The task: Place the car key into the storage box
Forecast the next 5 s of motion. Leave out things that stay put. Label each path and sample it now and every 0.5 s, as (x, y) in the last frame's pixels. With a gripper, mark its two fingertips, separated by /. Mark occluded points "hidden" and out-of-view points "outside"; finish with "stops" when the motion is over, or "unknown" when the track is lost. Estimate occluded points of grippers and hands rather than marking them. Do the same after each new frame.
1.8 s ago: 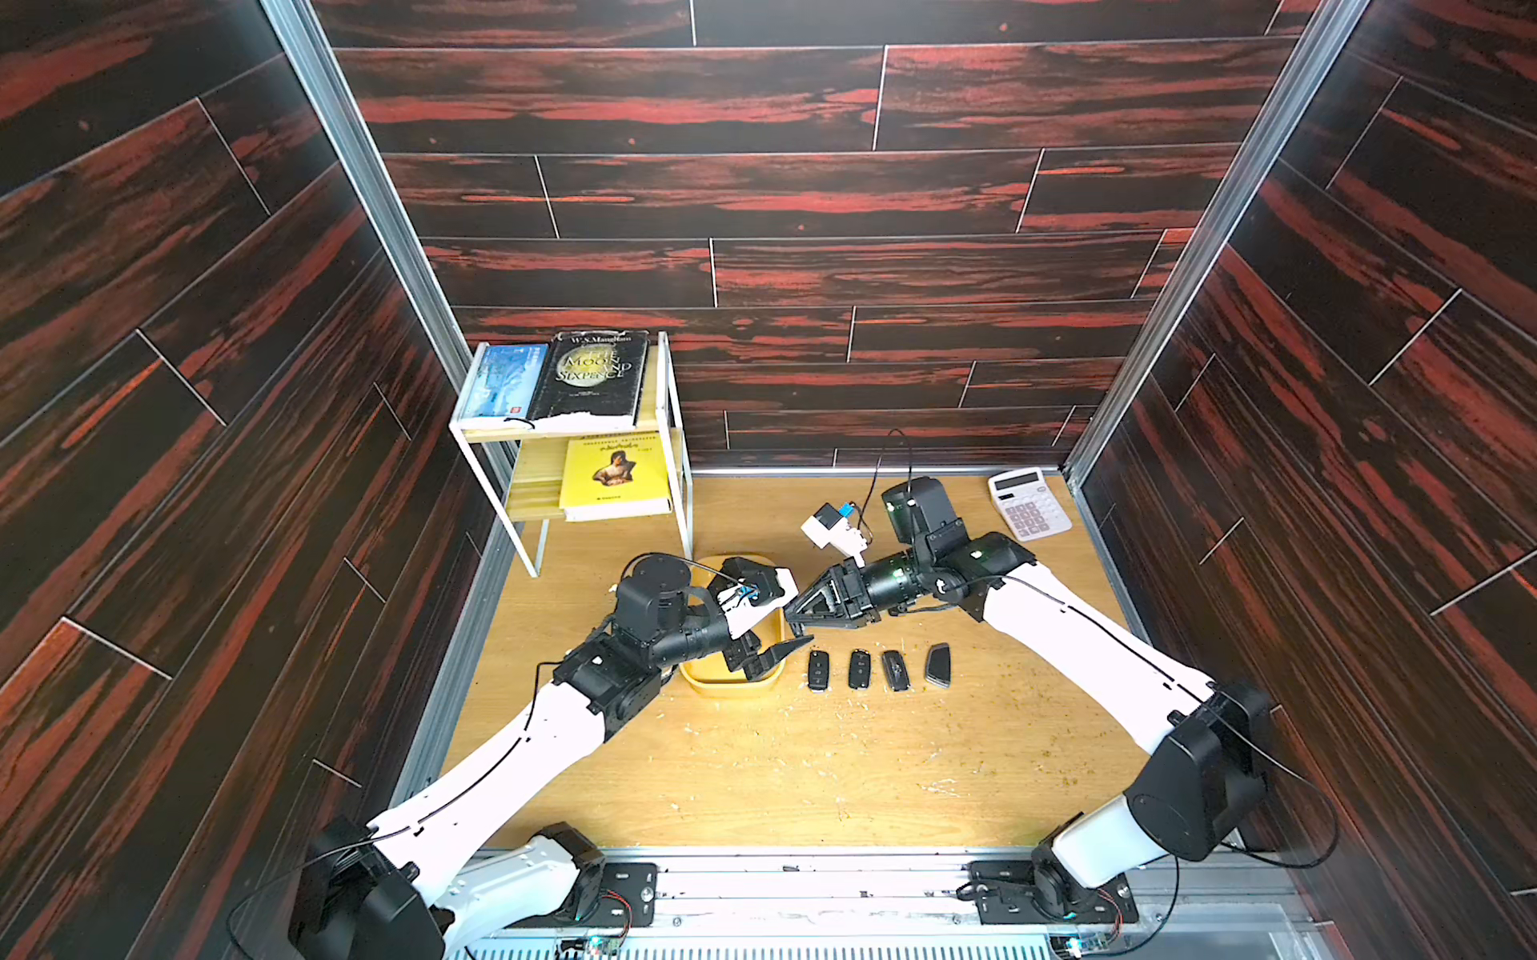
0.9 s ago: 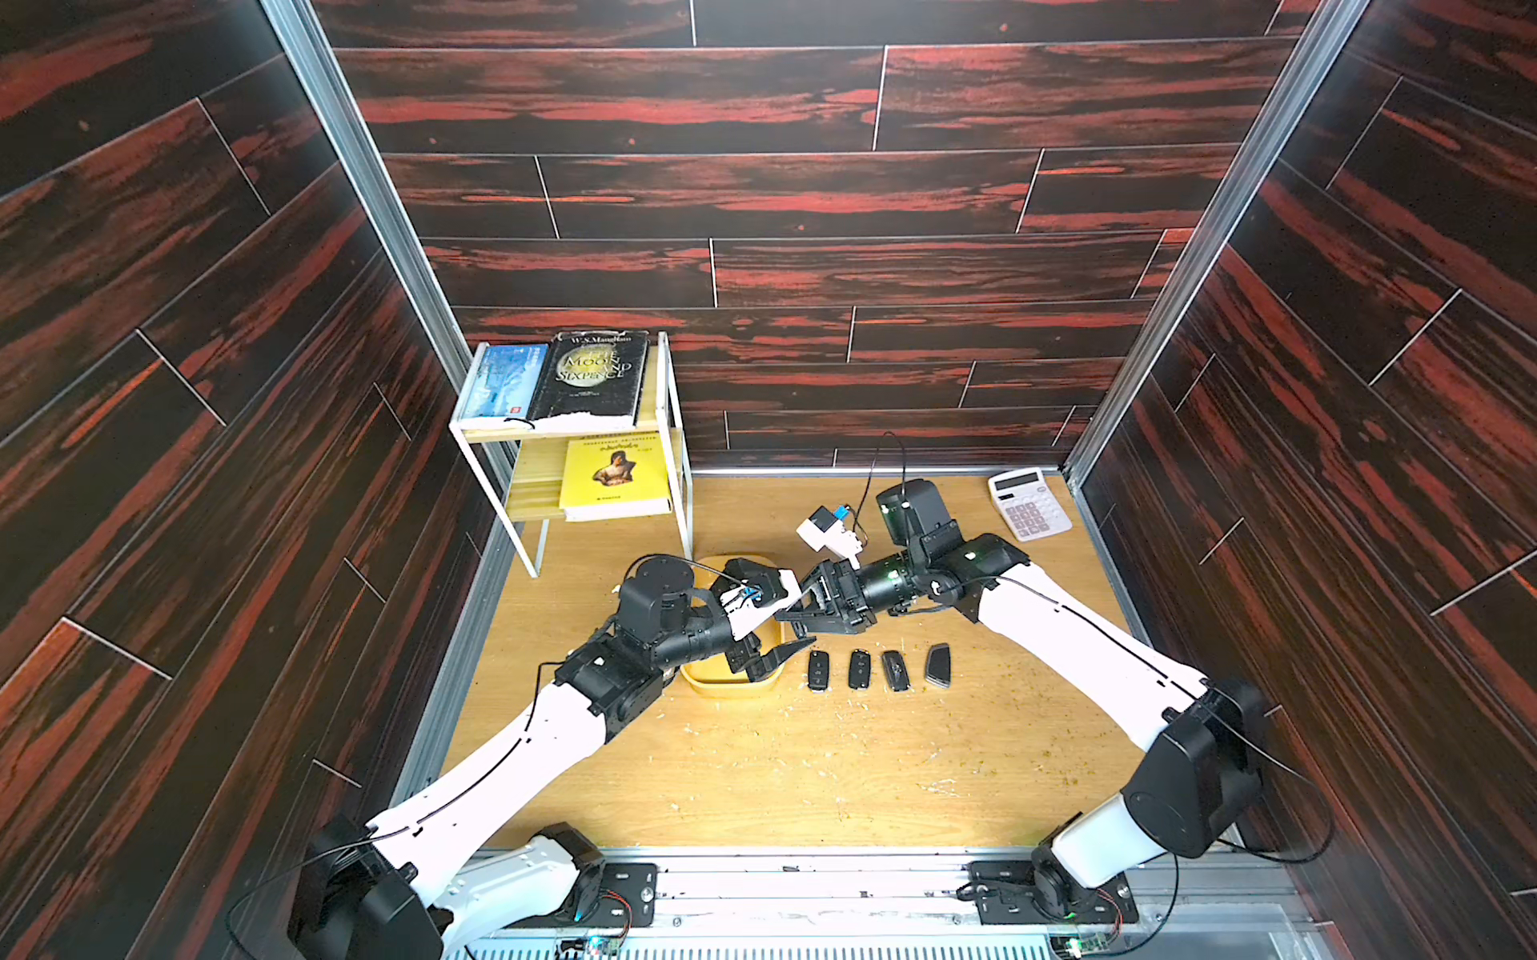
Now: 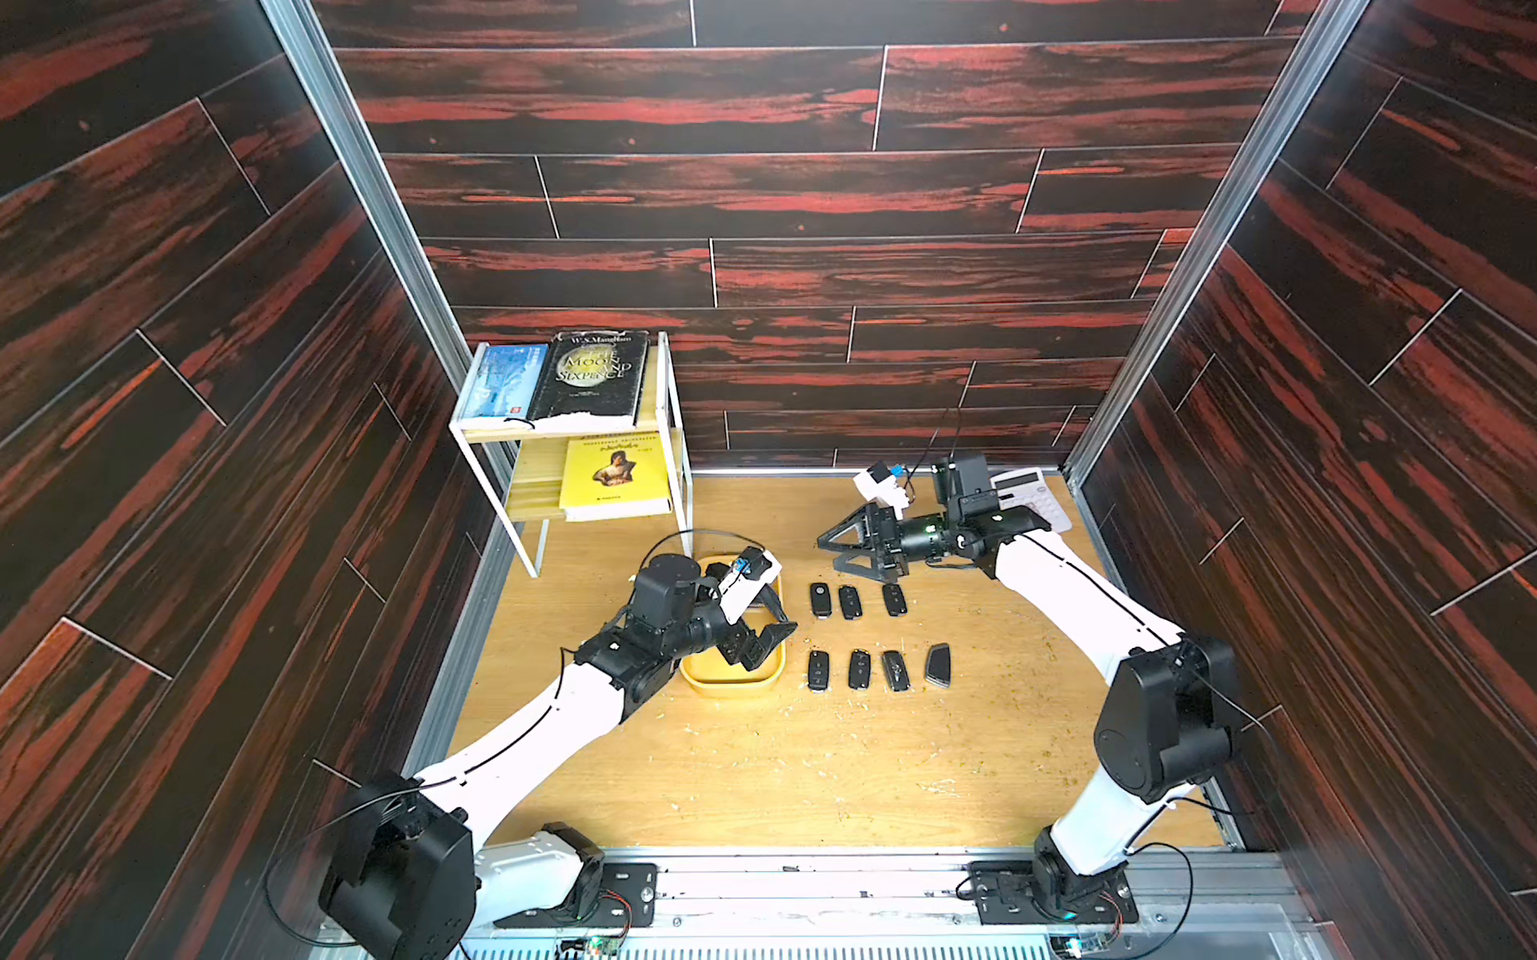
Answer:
black car key: (771, 614) (747, 612) (733, 598) (729, 599) (726, 603) stops
robot's left gripper: (757, 579)/(793, 624) (709, 567)/(755, 596) (698, 575)/(746, 598) (698, 589)/(745, 611) (699, 604)/(745, 623) (703, 608)/(748, 624) (700, 601)/(747, 611) (696, 600)/(744, 608) (694, 600)/(746, 608) (715, 549)/(772, 551) (770, 510)/(811, 499)
robot's right gripper: (818, 543)/(833, 565) (835, 553)/(845, 577) (838, 561)/(848, 584) (840, 569)/(851, 593) (841, 572)/(851, 596) (841, 576)/(852, 600) (841, 581)/(853, 605) (841, 583)/(853, 607) (841, 583)/(853, 607) (840, 578)/(855, 600) (880, 591)/(930, 602)

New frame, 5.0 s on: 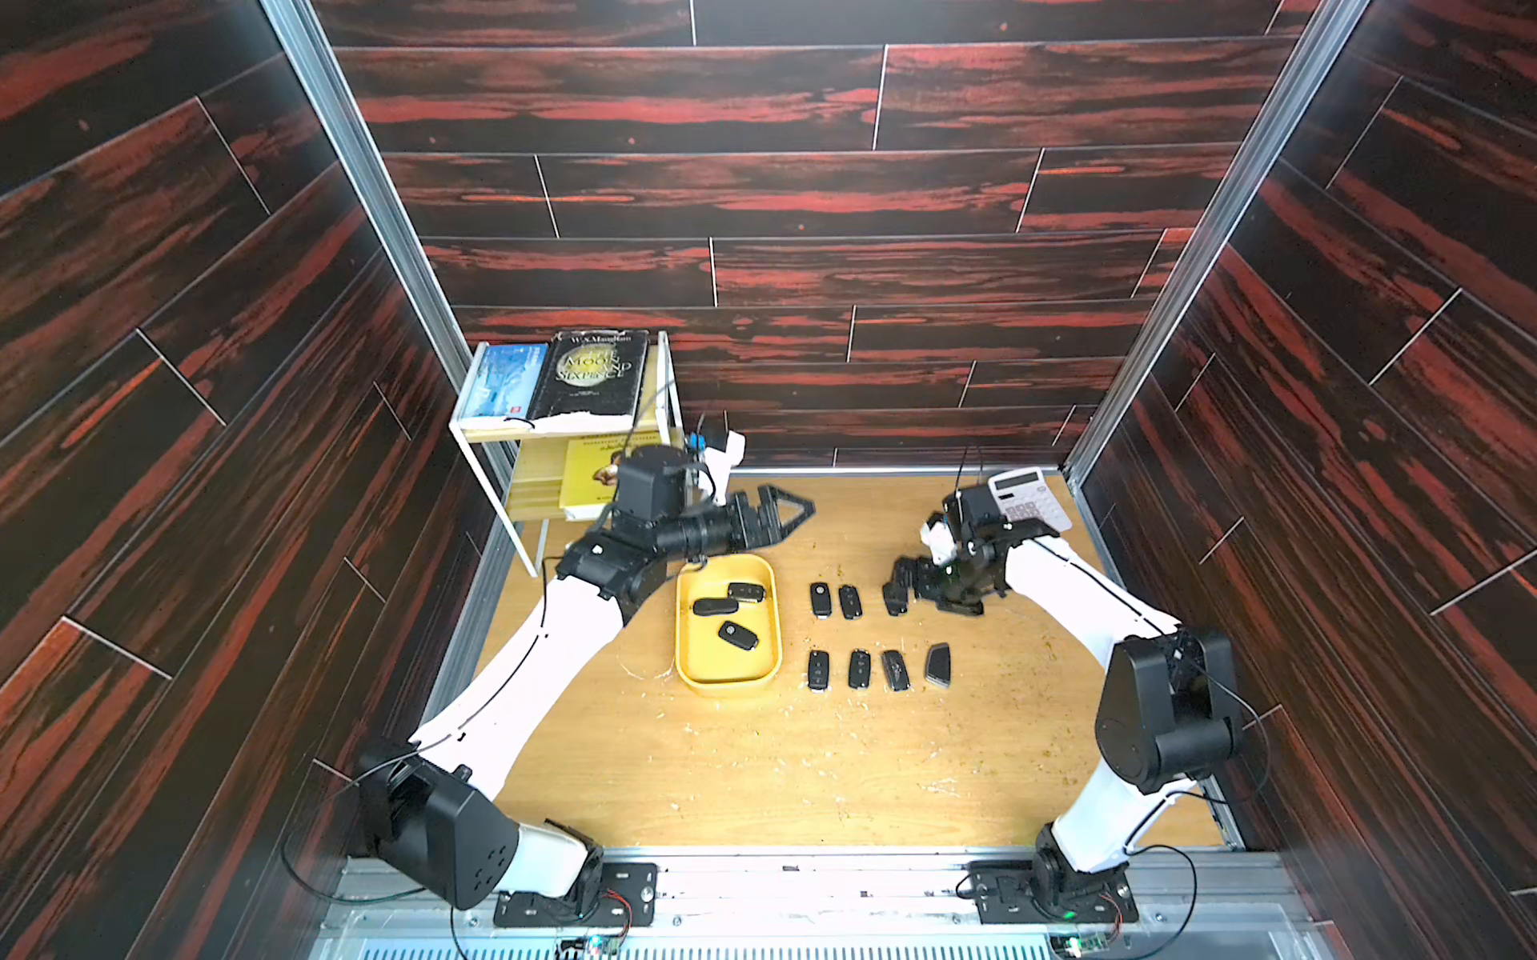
black and silver car key: (939, 665) (939, 665) (938, 665) (935, 665) (934, 665) (933, 665) (932, 665) (933, 659) (900, 622) (808, 582) (750, 599)
robot's left gripper: (770, 518)/(811, 506) (758, 517)/(799, 508) (758, 524)/(799, 517) (711, 584)/(766, 577) (642, 666)/(699, 640) (666, 669)/(694, 647) (673, 652)/(694, 636) stops
robot's right gripper: (885, 597)/(936, 607) (924, 658)/(974, 665) (916, 674)/(961, 683) (921, 665)/(944, 669) (920, 665)/(944, 669) (919, 665)/(943, 668) (918, 664)/(942, 668) (918, 661)/(942, 665) (893, 622)/(916, 624) (795, 579)/(818, 578) (727, 601)/(749, 596)

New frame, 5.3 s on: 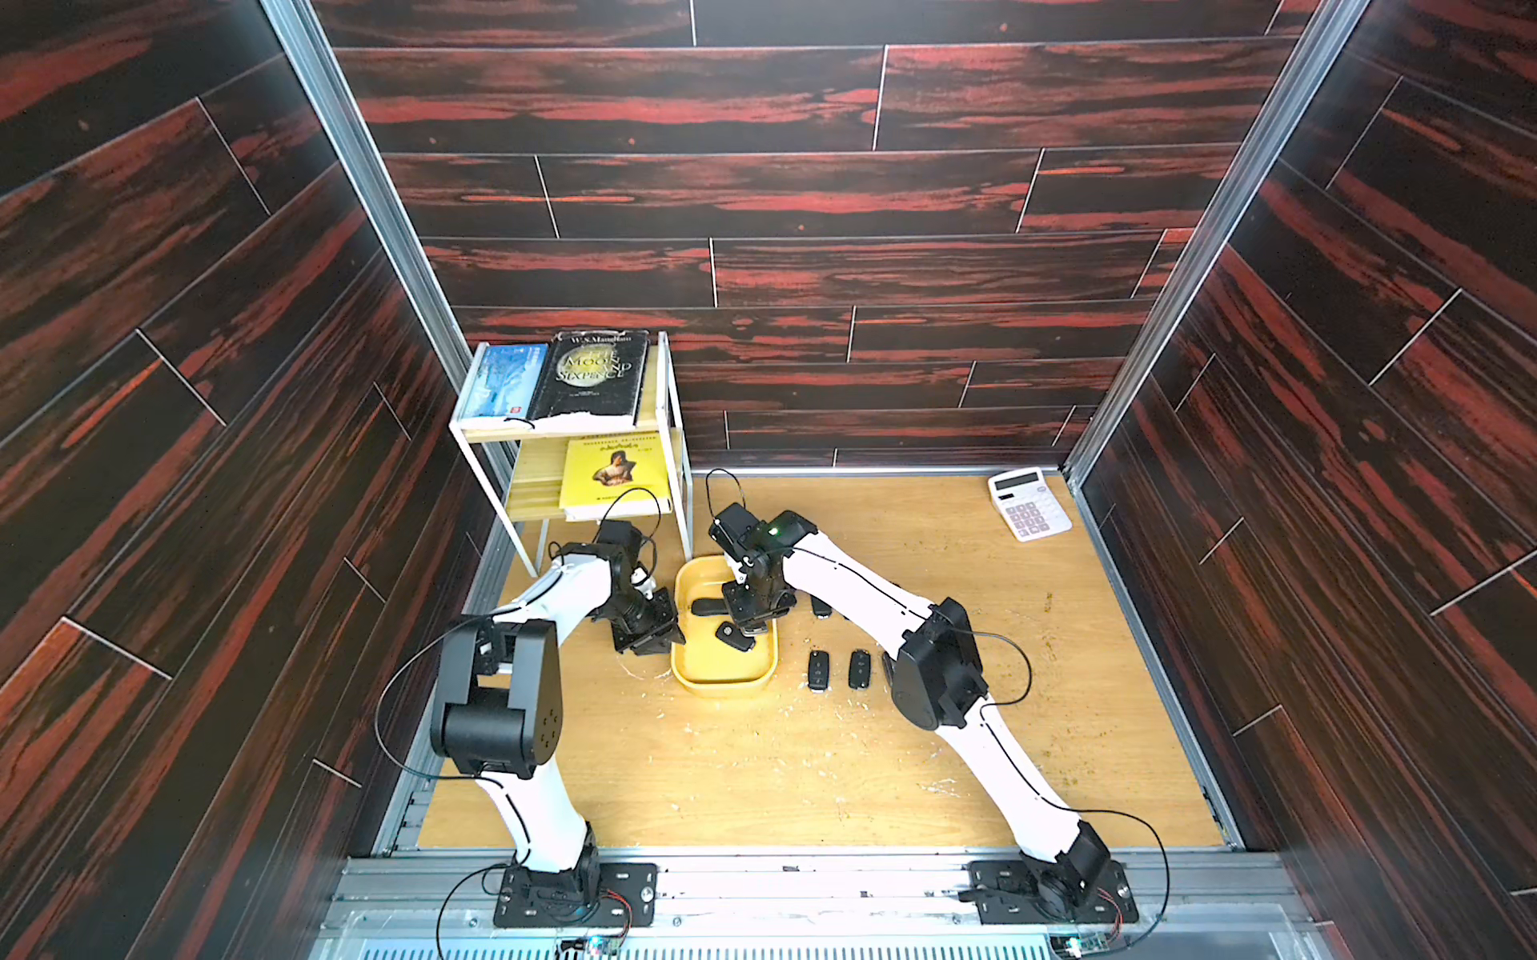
robot's left gripper: (669, 649)/(684, 641) (670, 648)/(685, 640) (672, 648)/(687, 639) (672, 647)/(687, 638) (669, 648)/(690, 637) (663, 650)/(704, 625) (647, 593)/(700, 576) (727, 581)/(786, 585) (752, 587)/(811, 591) (774, 597)/(824, 592) (785, 567)/(827, 552)
robot's right gripper: (739, 622)/(760, 616) (733, 632)/(754, 625) (714, 633)/(759, 619) (709, 615)/(762, 599) (749, 577)/(809, 561) (850, 609)/(908, 608) (868, 623)/(923, 624) (895, 637)/(951, 642) (903, 650)/(947, 655) (888, 672)/(929, 672) (881, 675)/(918, 672)

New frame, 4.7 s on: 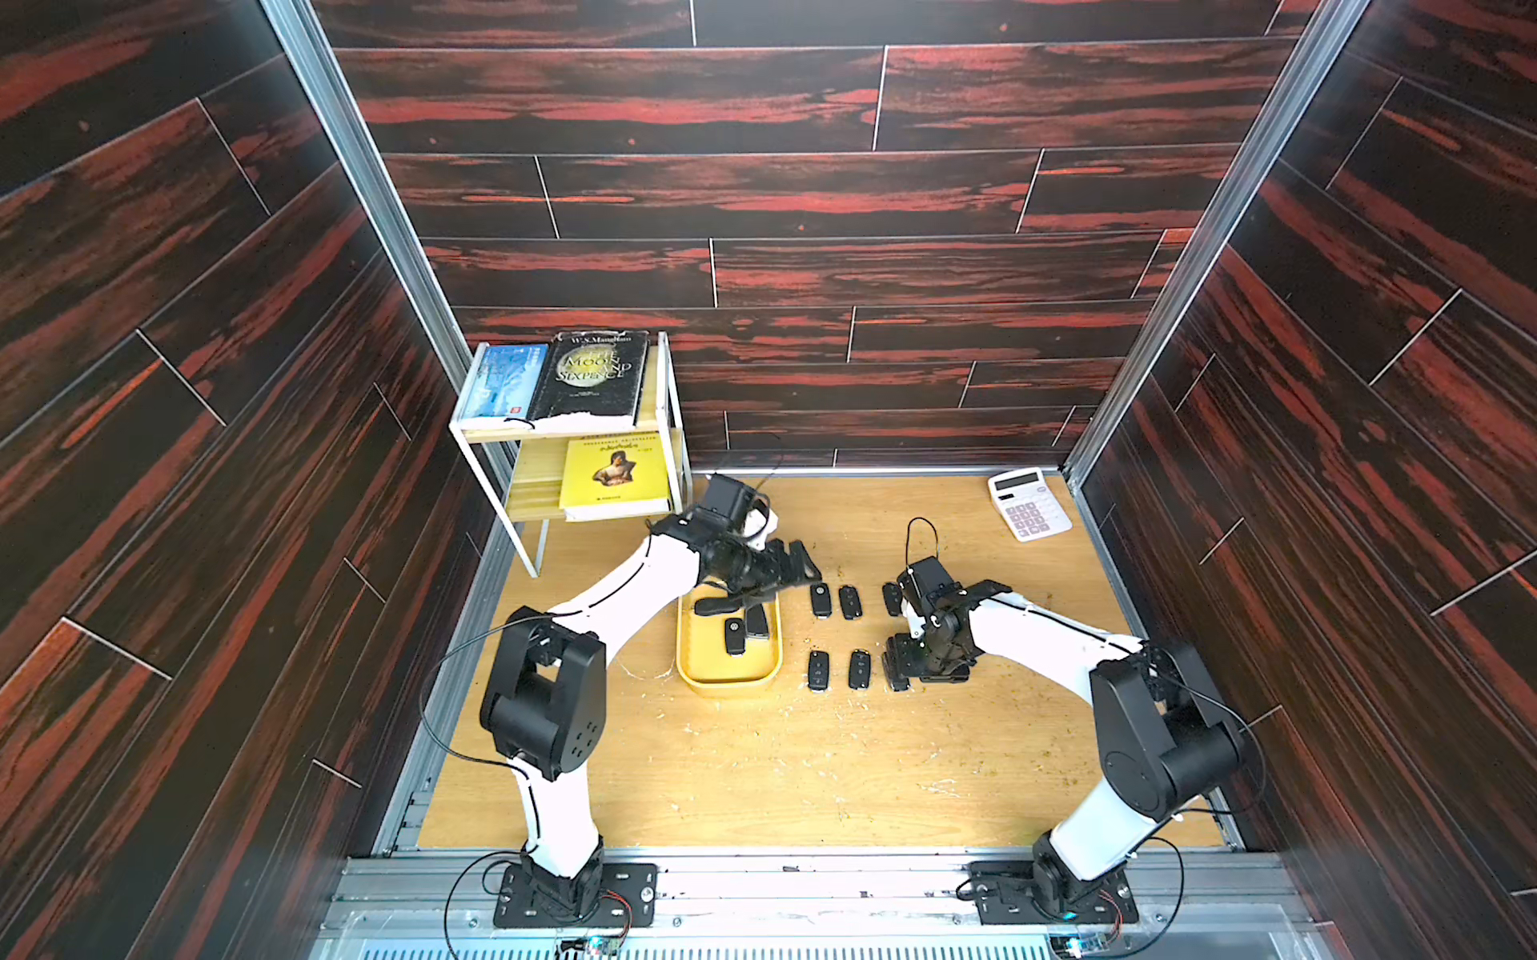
black car key: (896, 670) (896, 670) (900, 670) (886, 617) (858, 604) (841, 614) (831, 612) (823, 616) (821, 617) (798, 619) (769, 621)
robot's left gripper: (779, 595)/(822, 578) (787, 565)/(829, 551) (786, 560)/(829, 547) (789, 561)/(835, 567) (780, 576)/(815, 644) (791, 578)/(819, 653) (805, 577)/(830, 653) (816, 575)/(839, 644) (821, 583)/(838, 641) (820, 583)/(838, 640) (790, 564)/(817, 612)
robot's right gripper: (890, 677)/(930, 677) (878, 672)/(914, 669) (888, 674)/(910, 672) (875, 628)/(897, 627) (841, 602)/(859, 603) (833, 615)/(840, 616) (825, 613)/(827, 616) (813, 618)/(815, 620) (812, 617)/(814, 619) (808, 614)/(815, 621) (834, 567)/(842, 579)

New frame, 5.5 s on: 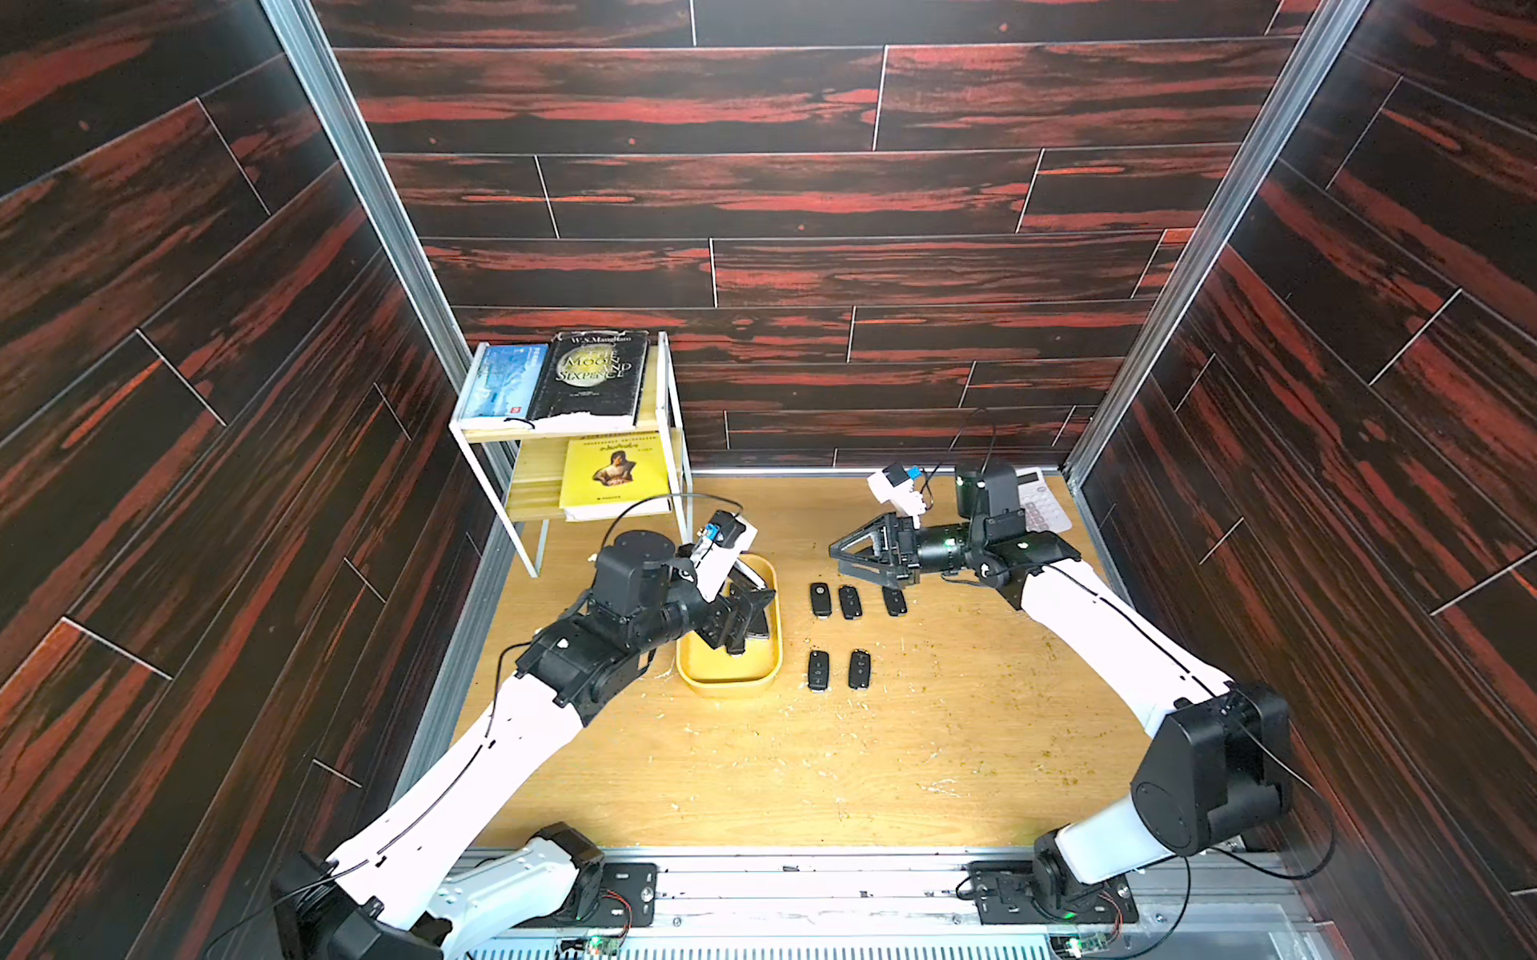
black car key: (740, 624) (718, 590) (706, 590) (704, 607) (705, 613) (707, 618) (708, 624) (711, 631) (711, 638) (711, 653) (711, 653)
robot's left gripper: (734, 560)/(771, 592) (706, 573)/(749, 585) (704, 599)/(746, 602) (703, 617)/(744, 618) (694, 631)/(735, 636) (694, 637)/(734, 642) (697, 629)/(737, 634) (700, 638)/(740, 642) (695, 640)/(749, 644) (701, 630)/(755, 633) (710, 538)/(771, 541)
robot's right gripper: (831, 551)/(840, 567) (840, 562)/(849, 580) (856, 566)/(866, 586) (856, 573)/(866, 594) (858, 573)/(868, 593) stops

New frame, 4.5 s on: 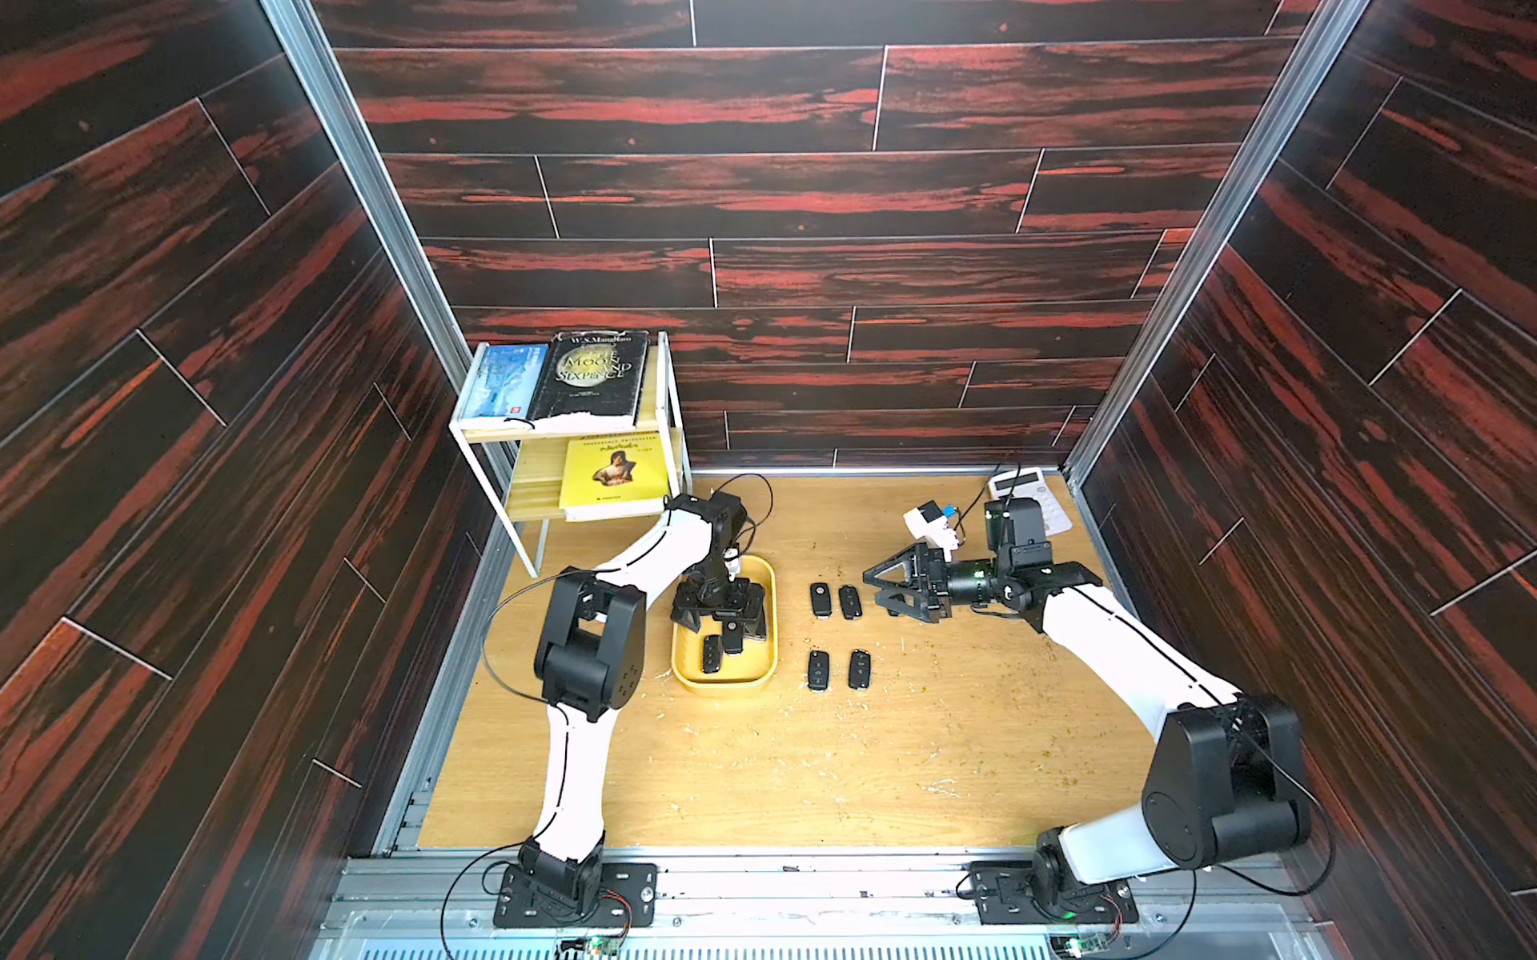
black car key: (893, 598) (893, 598) (893, 598) (893, 598) (893, 598) (893, 598) (896, 598) (890, 591) (866, 570) (813, 575) (735, 590)
robot's left gripper: (701, 630)/(755, 633) (710, 538)/(771, 541) (722, 534)/(768, 518) (693, 536)/(742, 518) (673, 550)/(720, 535) (674, 558)/(708, 548) (664, 561)/(721, 546) (725, 563)/(755, 553) (746, 573)/(790, 563) (720, 577)/(771, 585) (612, 594)/(674, 586)
robot's right gripper: (865, 577)/(876, 599) (864, 578)/(879, 598) (891, 569)/(941, 578) (882, 587)/(935, 588) (880, 603)/(920, 600) (883, 603)/(913, 601) (885, 605)/(905, 603) (880, 596)/(900, 595) (859, 579)/(878, 581) (806, 580)/(818, 585) (728, 598)/(739, 601)

